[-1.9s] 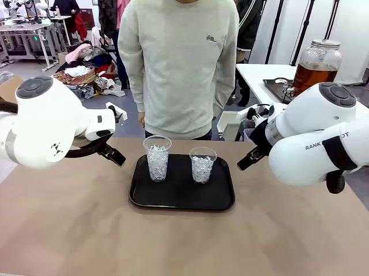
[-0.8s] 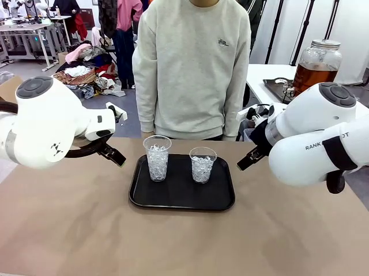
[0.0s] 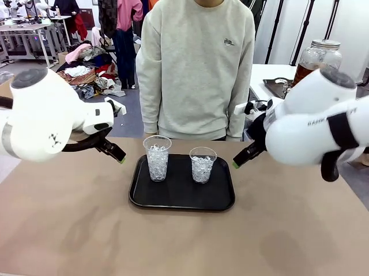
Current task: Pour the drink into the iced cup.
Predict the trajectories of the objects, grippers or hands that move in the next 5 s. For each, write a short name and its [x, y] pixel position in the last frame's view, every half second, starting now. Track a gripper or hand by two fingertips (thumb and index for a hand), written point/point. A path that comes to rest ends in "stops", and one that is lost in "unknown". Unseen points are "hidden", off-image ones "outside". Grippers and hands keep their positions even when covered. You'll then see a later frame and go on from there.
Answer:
hand on the left: [156, 143]/[151, 147] [155, 143]/[150, 147] [152, 142]/[147, 146] [153, 142]/[149, 146] [155, 142]/[150, 146] [158, 141]/[154, 146] [162, 141]/[158, 146] [162, 140]/[158, 145] [154, 135]/[148, 139] [135, 93]/[130, 96] [151, 102]/[152, 117]
robot's left gripper: [121, 161]/[103, 150] [111, 147]/[95, 140] [101, 139]/[89, 140] [100, 141]/[89, 144] [100, 140]/[88, 144] [93, 129]/[85, 142] [95, 120]/[90, 137] stops
robot's right gripper: [255, 154]/[236, 166] [264, 138]/[245, 144] [268, 135]/[253, 130] [268, 139]/[253, 133] [269, 141]/[255, 133] [268, 141]/[260, 122] [270, 140]/[266, 117] stops

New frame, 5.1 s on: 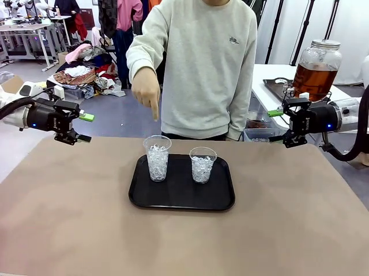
hand on the left: [155, 103]/[156, 121] [158, 107]/[159, 125] [159, 116]/[159, 135] [158, 114]/[158, 133] [157, 111]/[156, 132] [157, 111]/[157, 131] [155, 109]/[155, 128] [151, 106]/[152, 124] [151, 104]/[152, 123] [151, 104]/[153, 123] [153, 107]/[155, 125]
robot's left gripper: [93, 121]/[90, 140] [93, 121]/[90, 140] [93, 121]/[90, 140] [94, 122]/[92, 139] [93, 141]/[94, 144] [106, 151]/[103, 146] [109, 153]/[104, 147] [109, 154]/[105, 147] [115, 163]/[117, 149] [124, 166]/[128, 151] [126, 165]/[129, 150]

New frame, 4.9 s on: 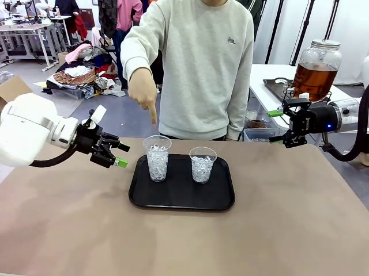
hand on the left: [152, 106]/[155, 124] [154, 110]/[156, 128] [154, 110]/[156, 129] [154, 111]/[156, 129] [150, 94]/[148, 103] [150, 101]/[147, 105] [151, 127]/[148, 131] [157, 140]/[153, 144] stops
robot's left gripper: [126, 165]/[129, 150] [126, 165]/[129, 150] [128, 166]/[133, 150] [133, 167]/[138, 151] [137, 166]/[141, 150] [143, 168]/[146, 153] [146, 169]/[150, 153] [152, 169]/[155, 153] [156, 170]/[160, 155] [159, 169]/[162, 153] [163, 170]/[165, 157]

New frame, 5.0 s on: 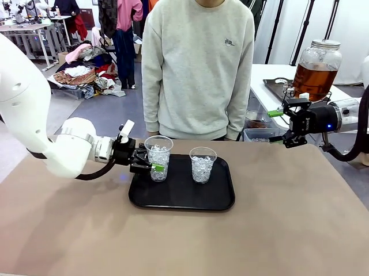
tall clear plastic cup with ice: [159, 159] [160, 153] [161, 148] [169, 130] [173, 120] [173, 118] stops
hand on the left: [158, 142]/[154, 146] [158, 142]/[154, 146] [158, 142]/[154, 146] [157, 138]/[153, 141] [165, 125]/[155, 125] [179, 106]/[160, 103] [193, 87]/[165, 80] [191, 103]/[168, 95] stops
robot's left gripper: [163, 170]/[165, 157] [164, 169]/[167, 159] [165, 162]/[167, 151] [174, 138]/[174, 129] [179, 123]/[179, 114] stops

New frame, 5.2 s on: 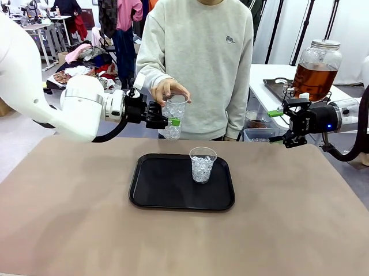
tall clear plastic cup with ice: [173, 116] [173, 115] [174, 112] [175, 106] [174, 105] [204, 106] [234, 106] [261, 107] [270, 106] [273, 106] [274, 106]
hand on the left: [190, 102]/[168, 95] [190, 101]/[168, 95] [190, 96]/[168, 90] [192, 91]/[170, 83] [190, 90]/[169, 82] [219, 92]/[208, 84] [248, 93]/[246, 85] [275, 93]/[281, 85] [290, 83]/[295, 78] stops
hand on the right: [224, 144]/[227, 148] [223, 144]/[225, 148] [223, 144]/[225, 148] [222, 141]/[224, 146] [219, 141]/[221, 145] [231, 126]/[231, 130] [244, 112]/[241, 115] [256, 101]/[253, 102] [268, 102]/[272, 97] [273, 99]/[277, 95] [274, 100]/[278, 95]
robot's left gripper: [179, 124]/[179, 115] [179, 124]/[178, 115] [171, 124]/[171, 112] [151, 125]/[153, 113] [127, 127]/[131, 114] [112, 128]/[118, 115] [108, 129]/[114, 116] stops

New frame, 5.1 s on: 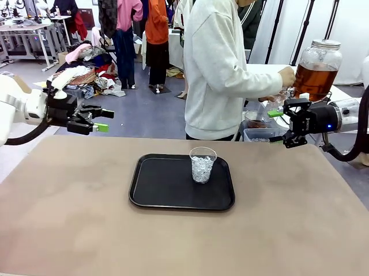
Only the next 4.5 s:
tall clear plastic cup with ice: [274, 106] [274, 106] [274, 106] [274, 105] [274, 105] [274, 105] [274, 104] [274, 104] [271, 102] [264, 97]
hand on the left: [292, 83]/[295, 79] [292, 83]/[296, 79] [292, 83]/[296, 79] [292, 83]/[296, 79] [292, 82]/[296, 78] [292, 82]/[296, 78] [292, 82]/[296, 78] [291, 82]/[295, 78] [289, 84]/[293, 80] [286, 88]/[289, 83]

